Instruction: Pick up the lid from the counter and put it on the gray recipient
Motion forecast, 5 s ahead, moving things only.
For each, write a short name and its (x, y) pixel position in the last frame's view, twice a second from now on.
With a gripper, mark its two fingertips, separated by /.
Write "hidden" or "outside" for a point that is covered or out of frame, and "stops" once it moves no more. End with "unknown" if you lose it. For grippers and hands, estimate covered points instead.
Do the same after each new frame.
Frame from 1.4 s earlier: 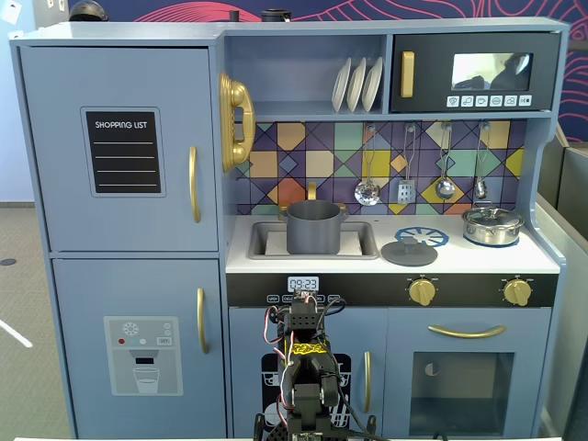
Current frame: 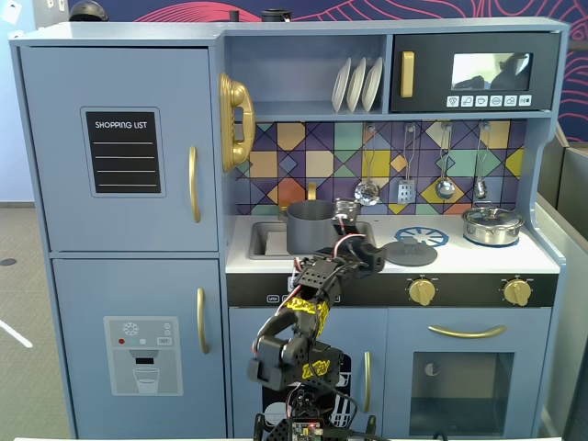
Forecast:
gray round lid: (410, 253) (410, 253) (410, 253) (410, 253) (411, 253) (414, 250) (379, 226) (343, 202) (318, 200) (315, 203) (315, 205)
black robot gripper: (372, 252)/(380, 252) (392, 245)/(405, 247) (399, 245)/(416, 248) (403, 242)/(422, 245) (407, 241)/(425, 244) (410, 239)/(419, 241) (374, 215)/(383, 217) (338, 192)/(347, 193) (313, 190)/(322, 190) (309, 192)/(319, 192) (309, 194)/(320, 194)

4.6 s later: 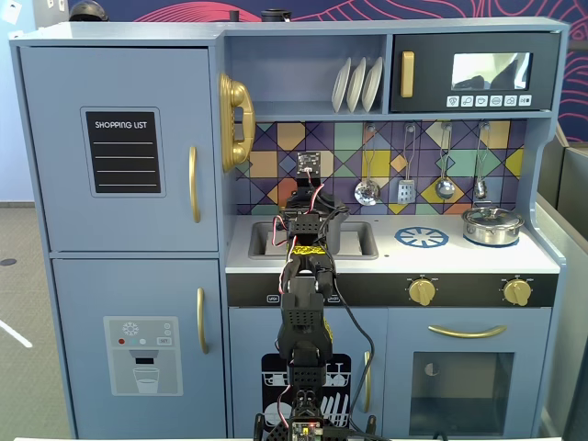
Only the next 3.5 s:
black robot gripper: (310, 193)/(319, 193) (309, 194)/(321, 195) (308, 196)/(323, 197) (307, 198)/(324, 198) (301, 215)/(321, 217) (307, 308)/(317, 308) (309, 325)/(315, 325) (310, 325)/(316, 325)

